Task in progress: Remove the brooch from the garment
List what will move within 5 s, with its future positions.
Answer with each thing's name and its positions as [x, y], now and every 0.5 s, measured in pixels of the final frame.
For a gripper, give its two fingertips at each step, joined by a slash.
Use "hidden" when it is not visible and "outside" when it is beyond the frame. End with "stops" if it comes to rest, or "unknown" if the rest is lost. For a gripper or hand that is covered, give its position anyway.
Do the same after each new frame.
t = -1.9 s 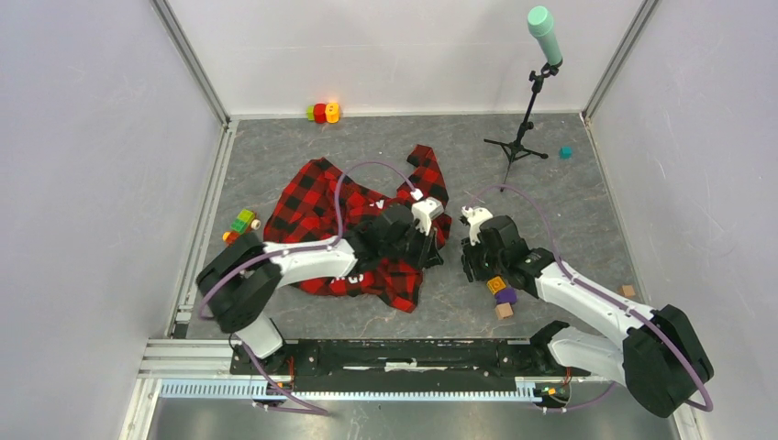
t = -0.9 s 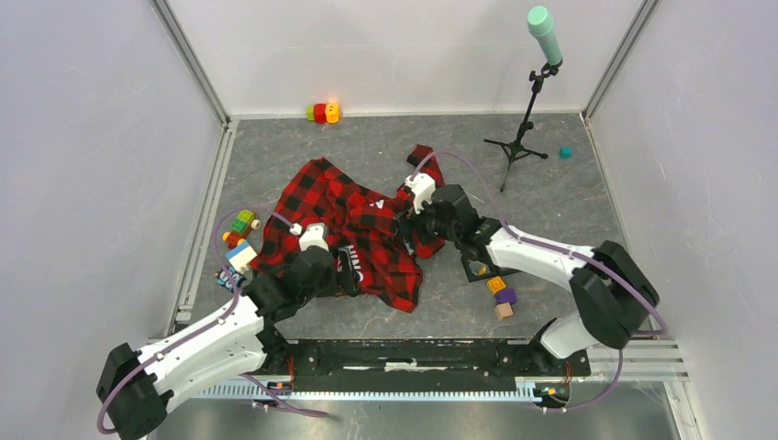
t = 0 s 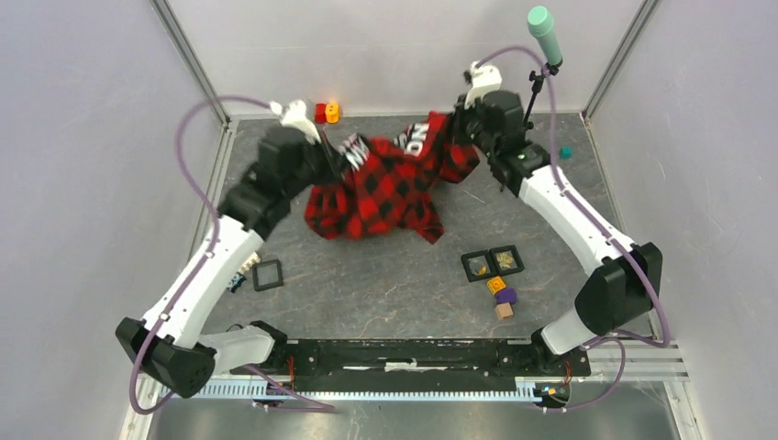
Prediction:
red and black plaid shirt: [387, 181] [353, 144] [362, 216] [362, 219] [362, 225] [362, 234] [362, 235] [362, 235] [362, 235] [363, 232] [392, 207]
small round brooch: hidden hidden hidden hidden hidden hidden hidden [301, 242] [301, 242] [303, 242] [350, 218]
robot's left gripper: [348, 160]/[348, 160] [291, 105]/[291, 105] [287, 205]/[287, 205] [271, 218]/[291, 205] [327, 250]/[346, 245] [321, 296]/[325, 294] [318, 284]/[331, 278] [294, 214]/[323, 201] [276, 195]/[303, 180] [307, 210]/[322, 202] [355, 177]/[355, 177]
robot's right gripper: [451, 120]/[451, 120] [431, 132]/[431, 132] [396, 306]/[406, 290] [384, 258]/[391, 250] [376, 303]/[382, 291] [372, 228]/[391, 217] [411, 224]/[411, 224] [398, 207]/[417, 202] [379, 189]/[394, 187] [389, 181]/[389, 181] [434, 126]/[434, 126]

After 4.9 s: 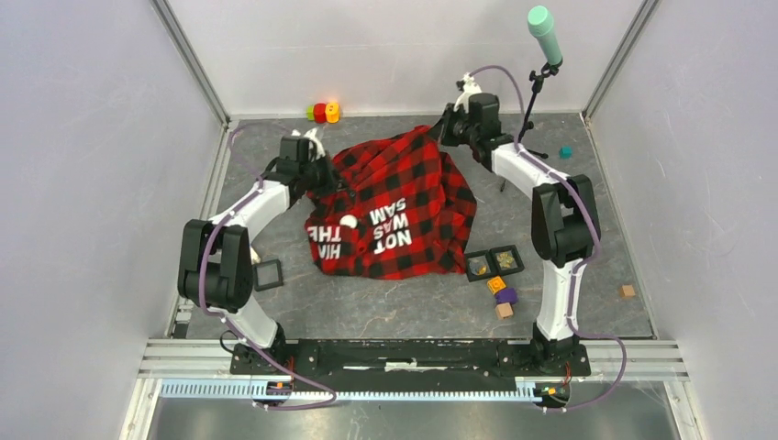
red and black plaid shirt: [391, 208] [401, 196] [397, 191] stops
small round brooch: [349, 221] [360, 189] [356, 194] hidden hidden hidden hidden hidden hidden hidden hidden
robot's left gripper: [348, 186]/[348, 186] [365, 119]/[382, 116] [334, 169]/[363, 167] [344, 196]/[363, 197] [350, 199]/[365, 202] [348, 189]/[365, 193] [344, 190]/[362, 193] [339, 188]/[358, 192] [333, 187]/[354, 191] [336, 189]/[356, 192] [341, 191]/[359, 194]
robot's right gripper: [430, 132]/[430, 132] [436, 138]/[453, 137] [415, 192]/[434, 185] [413, 218]/[430, 211] stops

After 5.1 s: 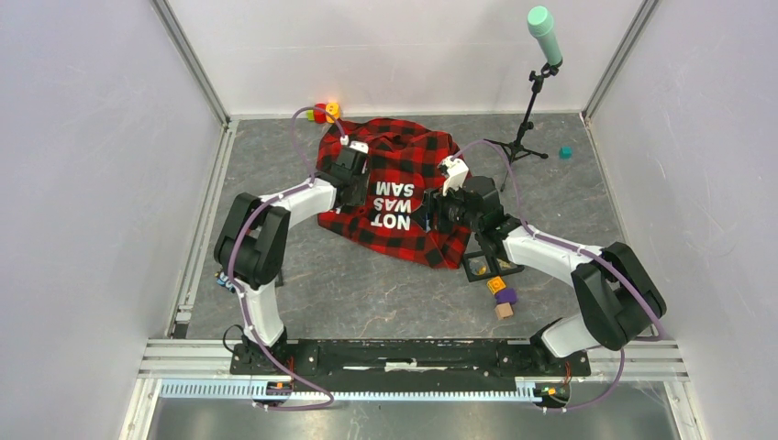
red and black plaid shirt: [396, 190] [396, 190] [397, 191] [400, 195] [403, 198] [402, 208] stops
robot's left gripper: [341, 195]/[357, 198] [339, 193]/[358, 196] [340, 190]/[354, 192] [350, 189]/[364, 191] [370, 183]/[378, 182] [377, 196]/[381, 195] [378, 200]/[382, 198] [355, 192]/[374, 198] [372, 207]/[385, 223] [376, 210]/[381, 224] [376, 209]/[379, 215]
robot's right gripper: [412, 214]/[428, 206] [412, 214]/[428, 207] [411, 215]/[427, 208] [408, 217]/[422, 209] [398, 213]/[404, 192] [385, 215]/[388, 190] [382, 202]/[382, 202] [392, 204]/[392, 204] [389, 209]/[389, 209] stops

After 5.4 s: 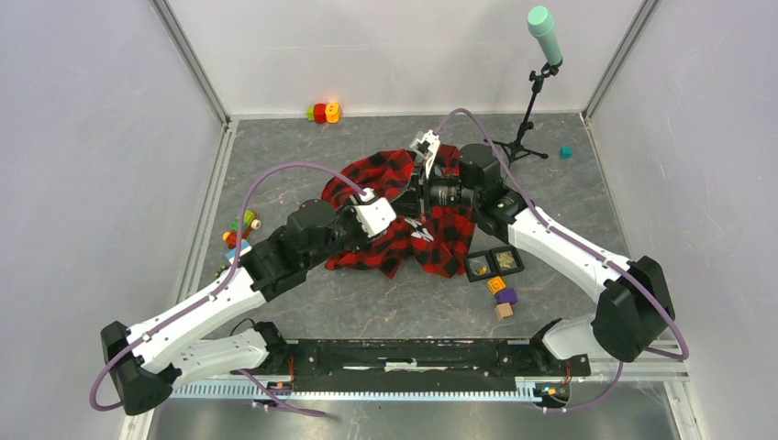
red and black plaid shirt: [400, 214] [400, 214] [400, 214] [400, 214] [398, 218] [392, 228] [392, 230] stops
robot's left gripper: [373, 203]/[383, 218] [372, 203]/[372, 203] [371, 196]/[371, 196] [373, 190]/[373, 190] [375, 184]/[375, 184] [379, 187]/[379, 187] [379, 189]/[379, 189] [378, 189]/[378, 189] [377, 189]/[377, 189] [374, 192]/[374, 192] [367, 193]/[367, 193]
robot's right gripper: [384, 208]/[384, 208] [387, 209]/[387, 209] [385, 214]/[385, 214] [387, 225]/[391, 216] [401, 205]/[405, 191] [390, 197]/[391, 188] [385, 191]/[385, 189] [382, 190]/[382, 189] [378, 189]/[378, 189] [376, 197]/[376, 192] [381, 216]/[381, 214]

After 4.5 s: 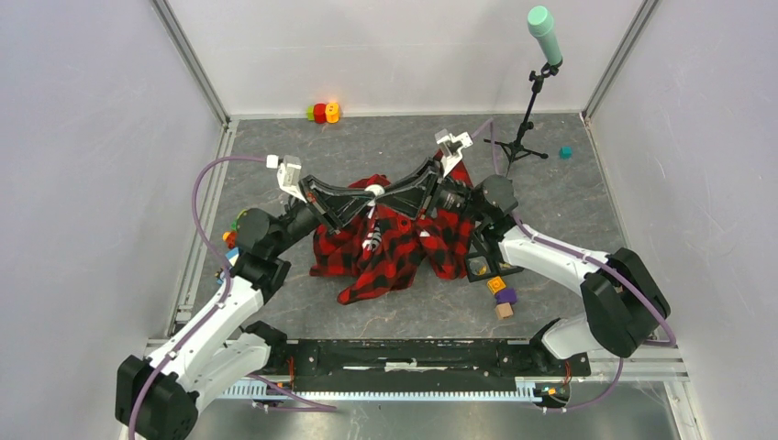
red and black plaid shirt: [390, 233] [390, 235] [390, 233] [390, 240] [389, 247] stops
small round brooch: [374, 192] [368, 194] [356, 205] [363, 198] [370, 190] [374, 188] [375, 191] [375, 193] [372, 191] [369, 190] [364, 192]
robot's left gripper: [374, 192]/[374, 192] [367, 193]/[367, 193] [357, 202]/[357, 202] [340, 189]/[340, 189] [370, 187]/[370, 187] [371, 183]/[371, 183] [372, 184]/[372, 184] [374, 190]/[374, 190] [373, 191]/[373, 191] [369, 188]/[369, 188] [364, 191]/[364, 191]
robot's right gripper: [376, 198]/[376, 193] [381, 215]/[381, 214] [395, 190]/[395, 190] [403, 193]/[421, 180] [390, 200]/[399, 183] [384, 201]/[387, 190] [379, 200]/[381, 191] [378, 196]/[379, 190] [377, 194]/[377, 192] [372, 190]/[372, 189] [368, 192]/[368, 191]

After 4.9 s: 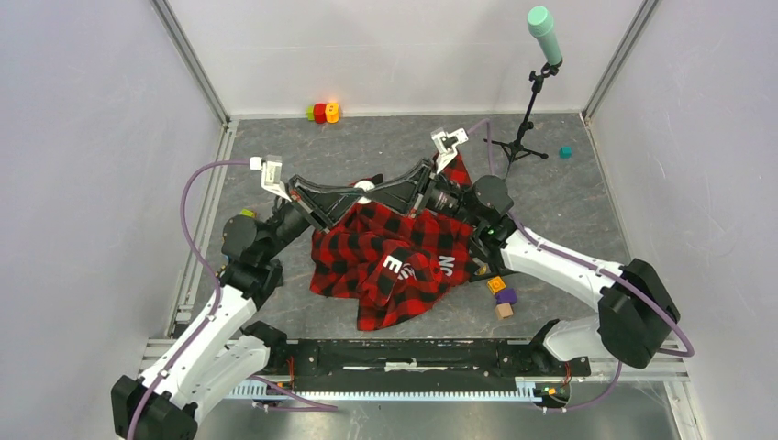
small round brooch: [363, 191] [365, 202] [360, 202] [358, 206] [365, 216] [365, 223] [364, 218] [383, 204] [400, 203] [410, 213] [413, 215]
robot's left gripper: [364, 190]/[364, 190] [364, 201]/[364, 201] [359, 198]/[359, 198] [357, 205]/[357, 205] [366, 218]/[366, 218] [368, 222]/[368, 222] [364, 218]/[366, 225] [335, 190]/[357, 219] [282, 231]/[317, 221] [256, 276]/[275, 247] [269, 290]/[275, 259]
robot's right gripper: [368, 190]/[368, 189] [371, 201]/[371, 201] [380, 195]/[385, 192] [388, 194]/[396, 197] [379, 207]/[383, 218] [368, 218]/[370, 226] [367, 221]/[367, 221] [390, 208]/[390, 208] [406, 208]/[406, 208] [414, 221]/[414, 221] [418, 221]/[418, 221]

